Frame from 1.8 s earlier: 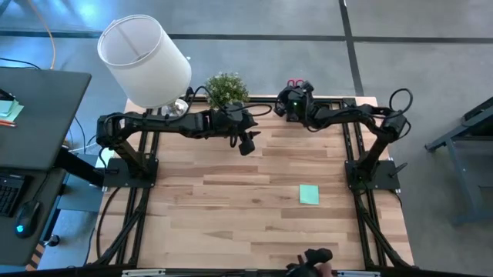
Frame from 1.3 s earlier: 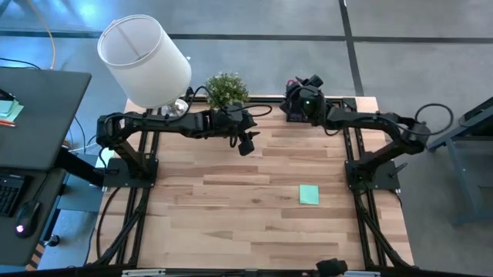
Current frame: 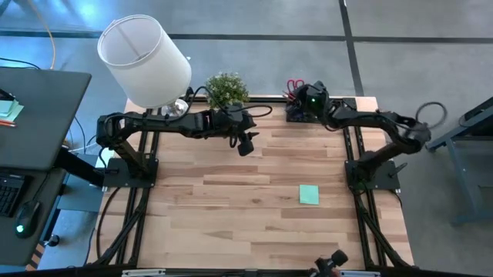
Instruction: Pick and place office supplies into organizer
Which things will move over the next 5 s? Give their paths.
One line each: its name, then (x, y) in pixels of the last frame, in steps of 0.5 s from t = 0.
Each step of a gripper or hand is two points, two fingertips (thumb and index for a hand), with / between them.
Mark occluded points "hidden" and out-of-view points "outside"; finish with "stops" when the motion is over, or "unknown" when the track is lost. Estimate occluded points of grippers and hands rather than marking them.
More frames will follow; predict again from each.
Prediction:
pink-handled scissors: (296, 91) (296, 91) (296, 91) (296, 95) (296, 98) (295, 102) (295, 100) stops
robot's right gripper: (293, 92)/(293, 92) (308, 119)/(308, 119) (309, 125)/(309, 125) (311, 122)/(311, 122) (316, 121)/(316, 121) (310, 123)/(310, 123) (313, 124)/(313, 124) (309, 123)/(309, 123) (306, 121)/(306, 121) (297, 124)/(297, 124) (297, 123)/(297, 123)

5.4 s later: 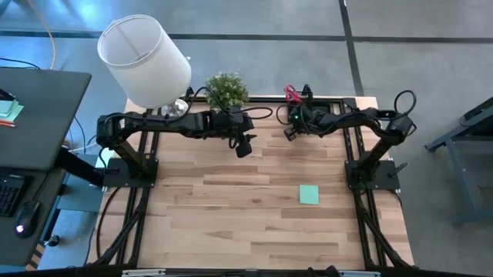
robot's right gripper: (296, 125)/(296, 125) (294, 133)/(294, 133) (310, 165)/(312, 162) (313, 184)/(317, 178) (318, 190)/(322, 186) (313, 192)/(316, 187) (316, 188)/(320, 183) (317, 189)/(320, 185) stops

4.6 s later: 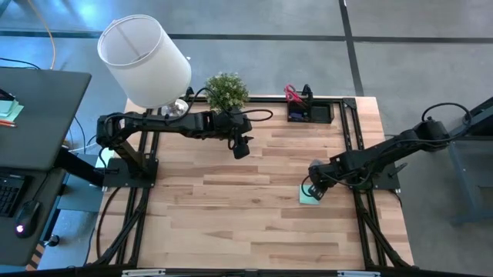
mint green sticky note pad: (309, 195) (309, 195) (309, 195) (309, 195) (309, 195) (310, 187) (311, 180) (311, 180) (310, 180) (308, 181) (303, 184)
robot's left gripper: (251, 131)/(253, 138) (251, 131)/(253, 138) (251, 131)/(252, 138) (249, 132)/(251, 139) (253, 146)/(253, 153) (251, 141)/(252, 149) stops
robot's right gripper: (315, 188)/(318, 185) (317, 187)/(317, 187) (311, 174)/(312, 174) (299, 194)/(302, 187) (298, 205)/(301, 197) (304, 200)/(306, 192) (306, 193)/(308, 187) (310, 188)/(316, 182) (310, 183)/(317, 176) (307, 182)/(318, 171) (298, 189)/(308, 178)

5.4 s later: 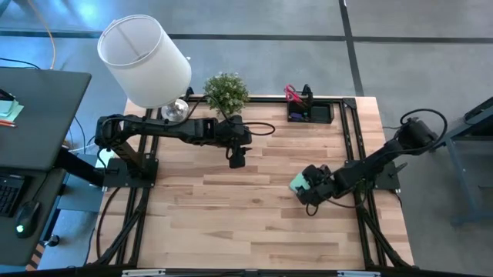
mint green sticky note pad: (300, 184) (298, 185) (292, 185) (303, 175) (314, 132) (322, 107) (322, 109) (321, 112) stops
robot's right gripper: (297, 189)/(306, 179) (297, 188)/(305, 179) (293, 187)/(299, 181) (301, 177)/(301, 177) (320, 126)/(321, 125) (322, 106)/(324, 105) (322, 104)/(325, 104) (316, 102)/(326, 101) (313, 105)/(324, 104) (309, 110)/(319, 110) (317, 108)/(329, 105)

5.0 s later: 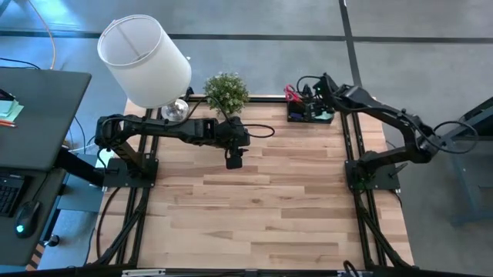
mint green sticky note pad: (323, 115) (323, 115) (323, 115) (315, 115) (299, 122) (290, 134) (288, 138) stops
black mesh desk organizer: (310, 112) (310, 112) (310, 112) (302, 112) (285, 117) (278, 126) stops
pink-handled scissors: (293, 96) (293, 96) (293, 96) (285, 96) (269, 99) (263, 105) stops
robot's right gripper: (317, 108)/(329, 105) (322, 120)/(330, 112) (320, 118)/(325, 108) (319, 120)/(324, 110) (290, 125)/(295, 116) (274, 149)/(280, 141) (280, 143)/(285, 133) (278, 146)/(283, 136) (282, 144)/(286, 134) (284, 142)/(286, 137) (285, 137)/(285, 136)

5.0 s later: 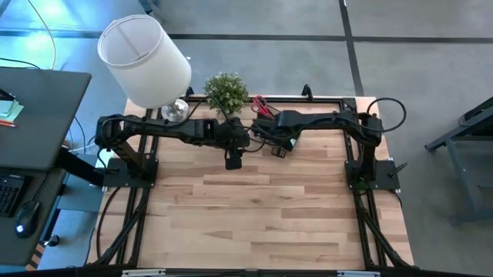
mint green sticky note pad: (287, 139) (287, 138) (287, 137) (287, 136) (286, 134) (286, 132) (289, 128) (292, 145) (288, 149) (286, 151) (284, 152)
passer-by's left-side hand: outside outside outside (322, 14)/(318, 21) (370, 43)/(364, 51) (418, 72)/(411, 82) (446, 88)/(444, 102) (478, 104)/(473, 115) (491, 118)/(485, 129) (491, 125)/(485, 138) outside
passer-by's right-side hand: outside outside outside outside outside (458, 24)/(478, 27) (475, 51)/(488, 63) outside outside outside outside
robot's left gripper: (247, 143)/(247, 150) (246, 143)/(246, 151) (245, 143)/(245, 151) (245, 143)/(245, 150) (246, 143)/(246, 150) (247, 142)/(248, 149) (261, 138)/(262, 145) (270, 146)/(268, 154) (272, 140)/(272, 149) (273, 148)/(272, 157) (274, 146)/(273, 157)
robot's right gripper: (285, 137)/(285, 136) (288, 136)/(288, 135) (282, 147)/(287, 135) (288, 140)/(292, 130) (286, 134)/(286, 134) (290, 126)/(290, 126) (294, 125)/(294, 125) (299, 145)/(299, 145) (294, 149)/(294, 149) (293, 152)/(293, 152) (289, 153)/(289, 153)

